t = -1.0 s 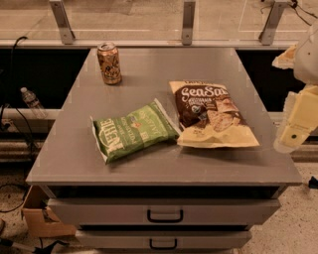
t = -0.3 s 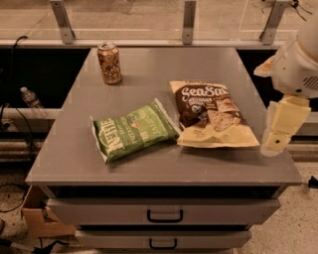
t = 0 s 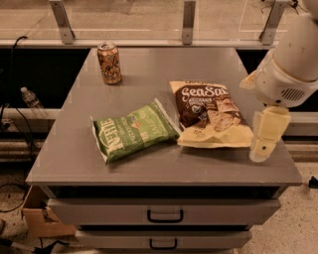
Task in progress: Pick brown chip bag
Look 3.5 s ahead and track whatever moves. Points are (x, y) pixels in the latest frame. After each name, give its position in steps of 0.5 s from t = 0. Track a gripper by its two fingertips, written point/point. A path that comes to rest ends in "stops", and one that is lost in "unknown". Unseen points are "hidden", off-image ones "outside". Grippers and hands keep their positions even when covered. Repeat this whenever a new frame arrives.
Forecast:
brown chip bag: (212, 116) (212, 116) (212, 116) (210, 117) (209, 115) (209, 111) (214, 97) (223, 81)
robot gripper: (257, 159)/(241, 85) (249, 164)/(231, 96) (241, 166)/(224, 101) (233, 156)/(220, 109) (232, 139)/(223, 109) (234, 120)/(228, 106) (240, 92)/(236, 84) (247, 71)/(243, 63)

